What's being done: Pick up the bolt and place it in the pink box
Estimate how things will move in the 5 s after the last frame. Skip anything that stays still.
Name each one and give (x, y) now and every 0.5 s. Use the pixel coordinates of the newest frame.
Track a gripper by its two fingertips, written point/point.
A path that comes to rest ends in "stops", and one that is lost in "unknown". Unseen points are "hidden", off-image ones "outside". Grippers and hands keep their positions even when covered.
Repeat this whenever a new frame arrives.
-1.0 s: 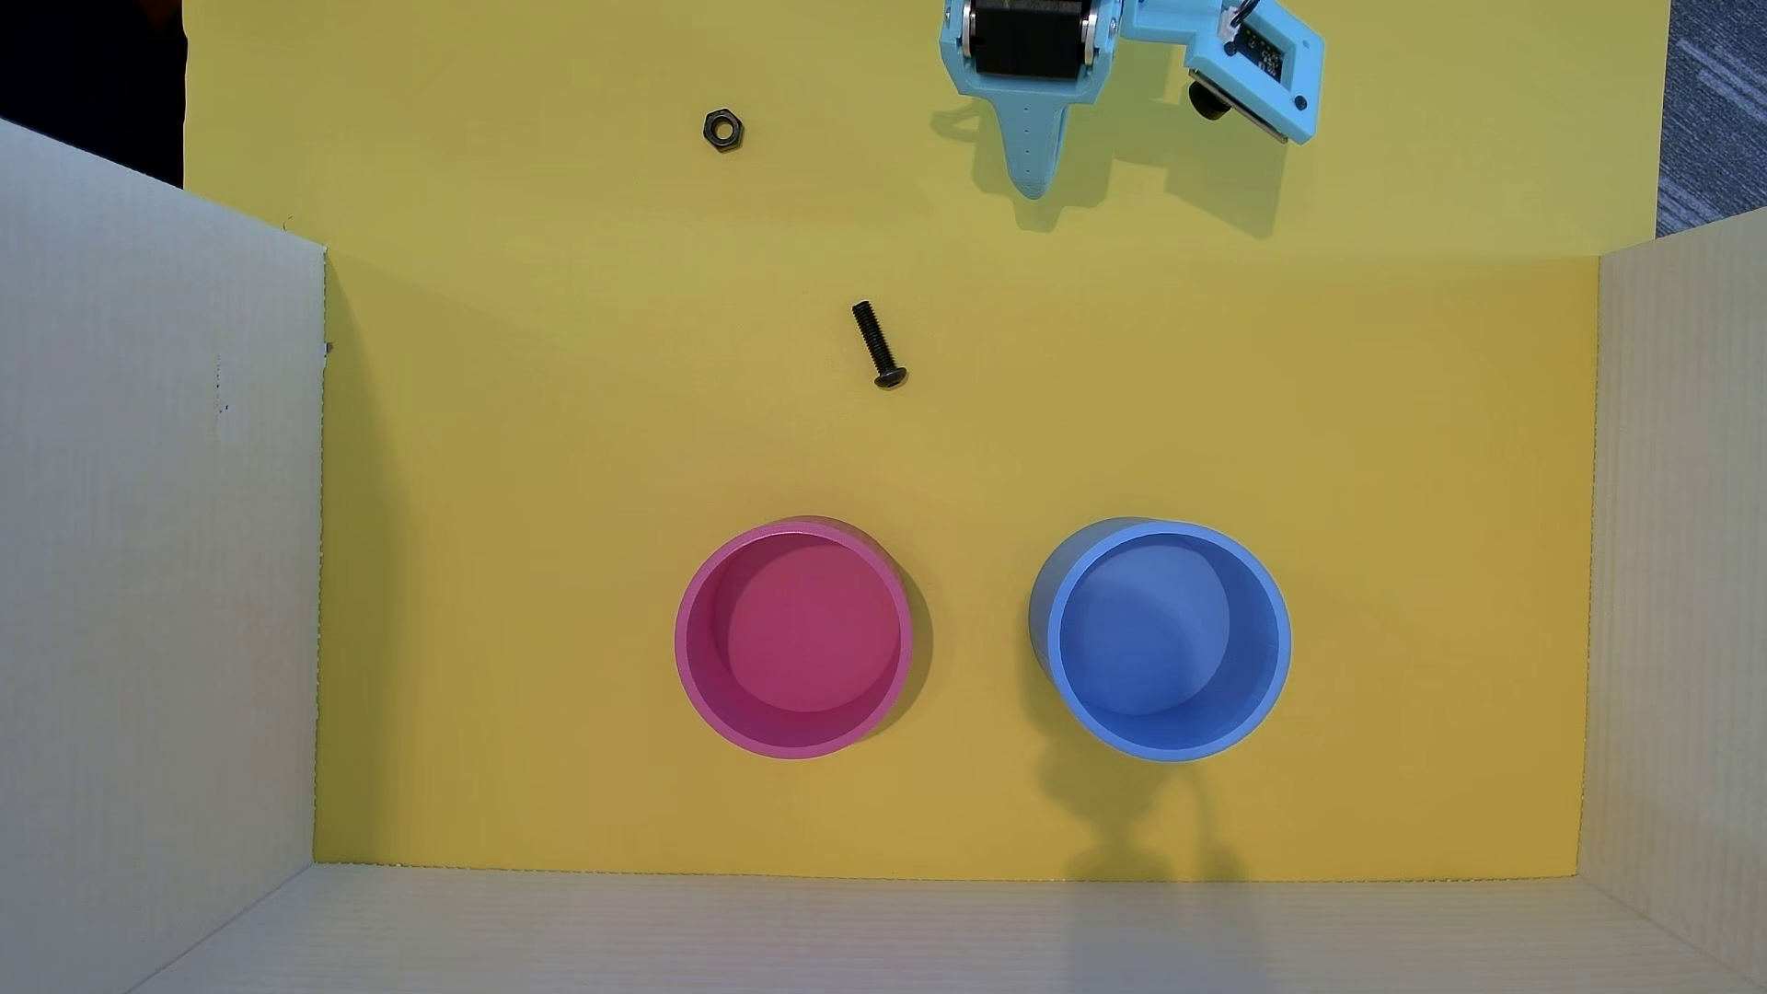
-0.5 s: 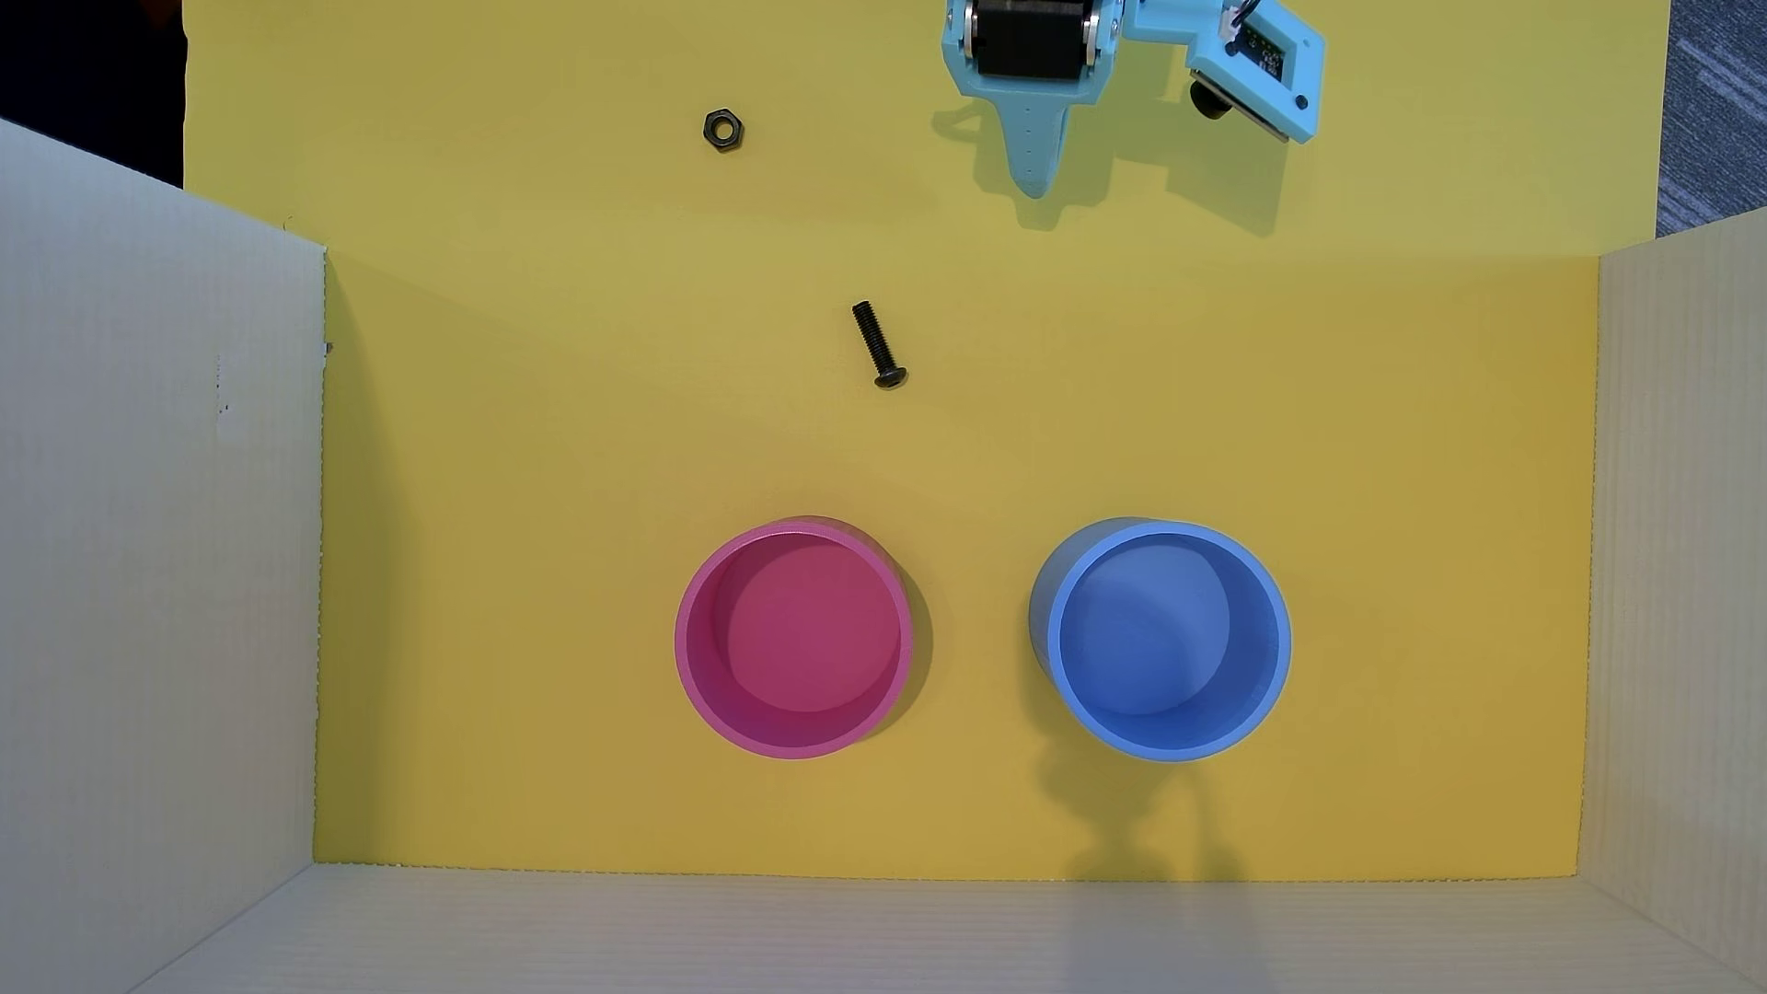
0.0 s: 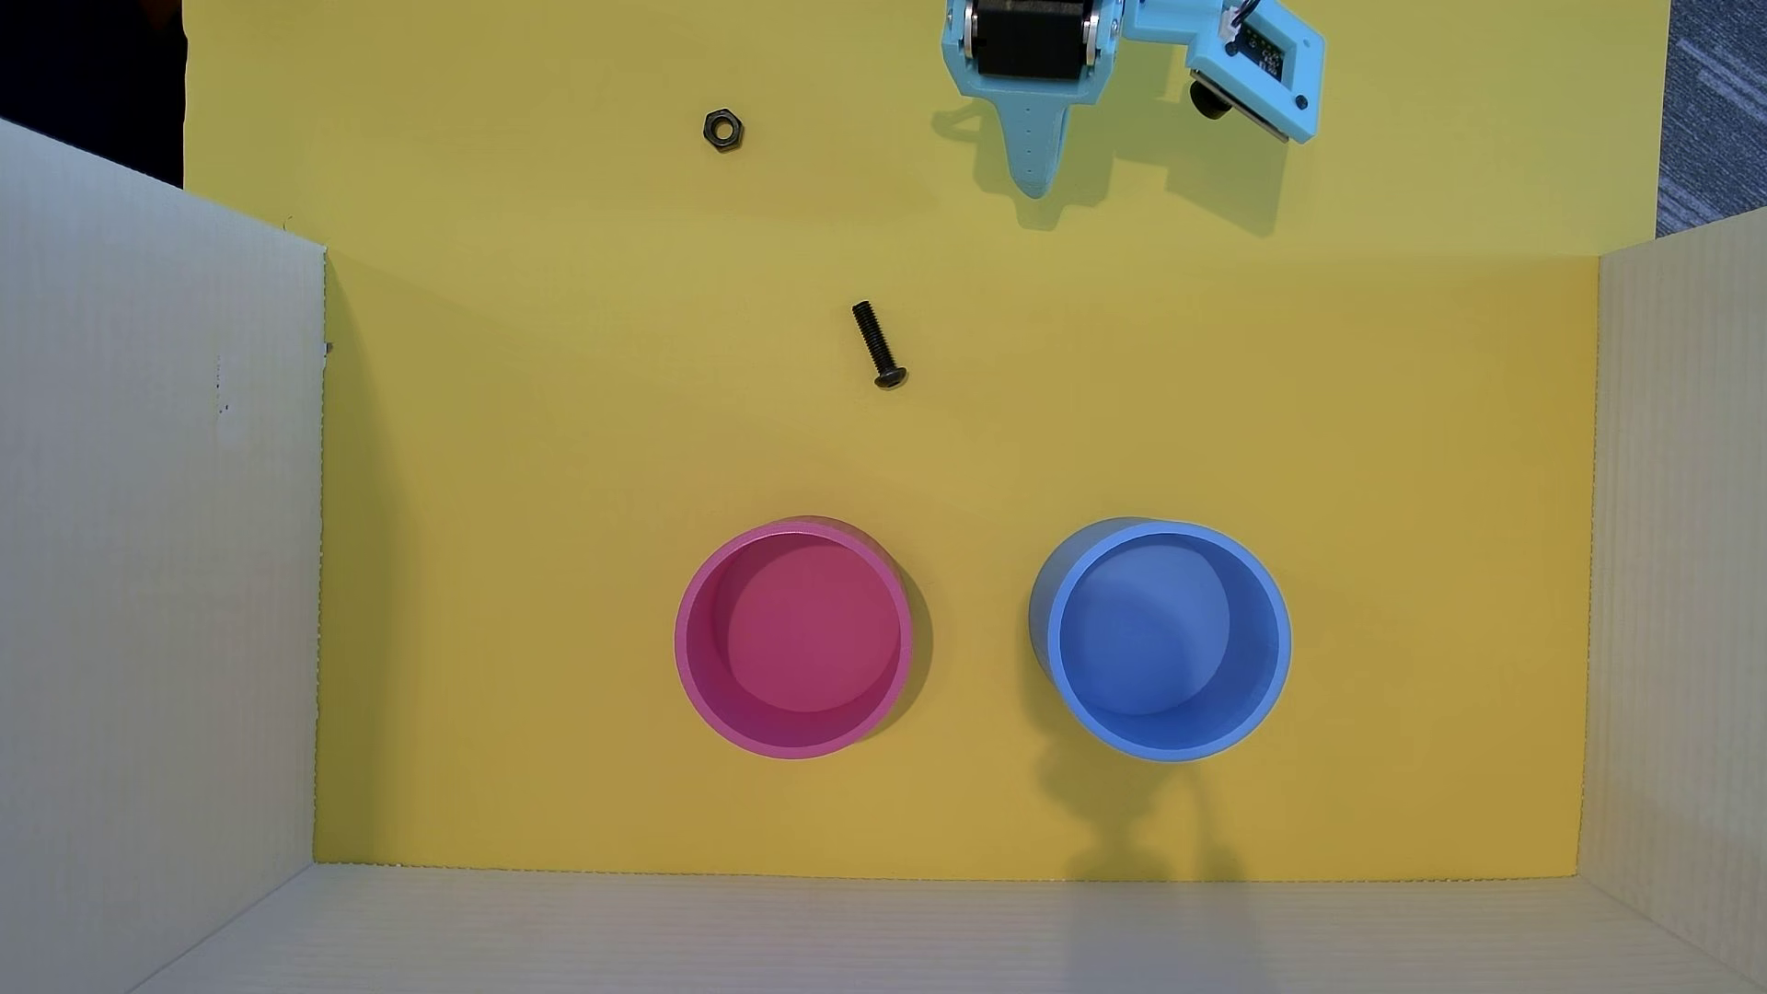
black bolt: (878, 345) (878, 345) (875, 346) (873, 348) (873, 348) (873, 348) (873, 348) hidden hidden (895, 493) (848, 610)
gripper: (1028, 179)/(1028, 180) (1051, 202)/(1051, 203) (977, 233)/(976, 235) (950, 292)/(949, 293) (902, 247)/(840, 308) (928, 286)/(871, 351) (928, 269)/(875, 331) (926, 282)/(917, 293) (925, 304)/(921, 309) (911, 452)/(906, 458) (877, 590)/(872, 596)

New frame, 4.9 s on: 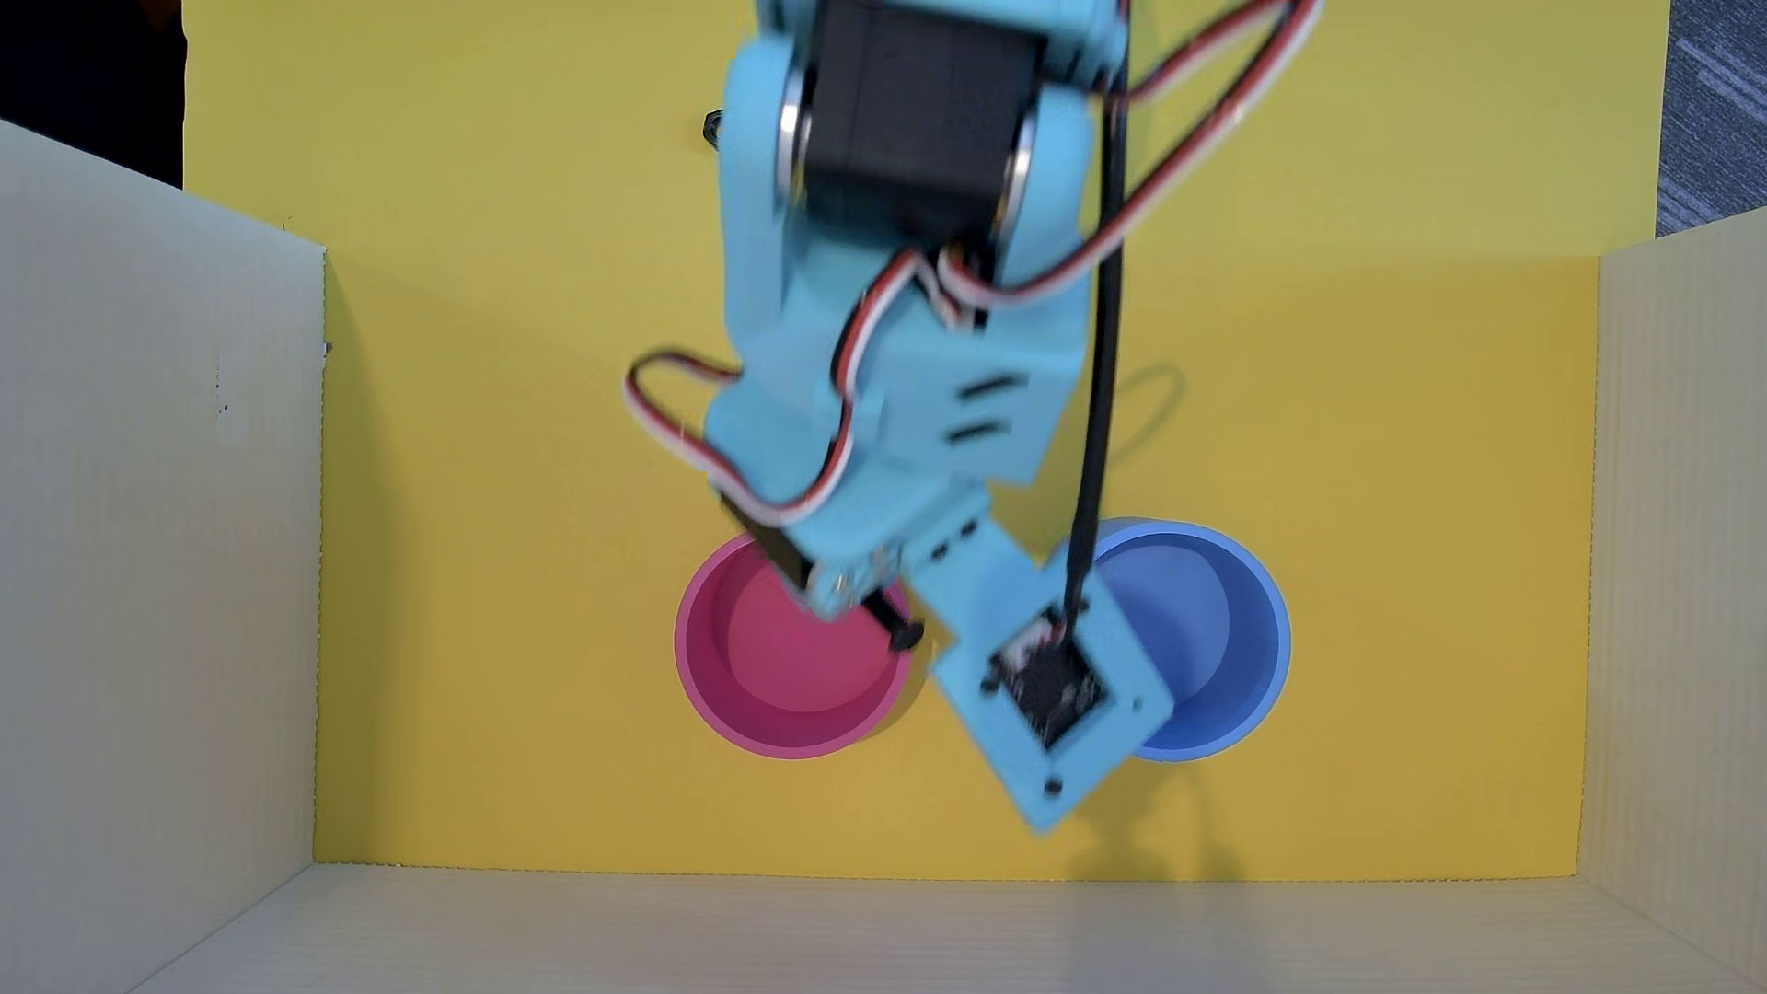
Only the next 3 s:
black bolt: (875, 602) (773, 632) (751, 594) stops
gripper: (900, 554)/(894, 561) (813, 590)/(796, 608) (867, 527)/(858, 539) (952, 368)/(952, 368) (1024, 287)/(1024, 287) (1035, 146)/(1035, 146) (1036, 140)/(1036, 140)

